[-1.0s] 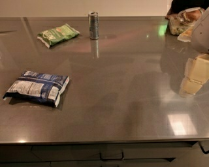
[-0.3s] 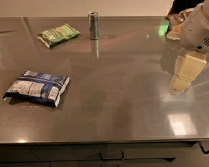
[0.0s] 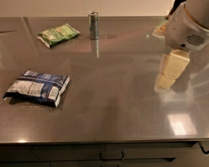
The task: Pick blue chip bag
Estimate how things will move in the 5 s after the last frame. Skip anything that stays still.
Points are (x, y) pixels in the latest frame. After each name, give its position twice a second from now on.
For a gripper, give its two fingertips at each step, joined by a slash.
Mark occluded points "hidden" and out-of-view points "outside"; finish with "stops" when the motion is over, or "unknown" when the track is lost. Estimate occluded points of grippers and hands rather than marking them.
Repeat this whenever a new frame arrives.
blue chip bag: (38, 88) (38, 88) (38, 88) (38, 88) (38, 88) (38, 88) (38, 88) (38, 88) (38, 88) (38, 85) (41, 82)
robot gripper: (160, 91)/(154, 35) (137, 90)/(132, 36) (113, 91)/(111, 39) (91, 94)/(92, 47) (77, 97)/(80, 53) (66, 100)/(70, 58) (57, 104)/(62, 64) (52, 106)/(57, 69) (47, 105)/(54, 72) (48, 97)/(53, 78) (52, 90)/(55, 78)

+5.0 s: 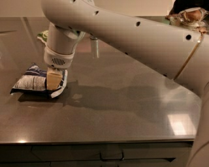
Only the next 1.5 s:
blue chip bag: (41, 82) (46, 74) (49, 55) (51, 40)
robot gripper: (52, 90)/(55, 78) (58, 80)/(60, 69) (64, 62)/(66, 52) (68, 47)/(69, 38)

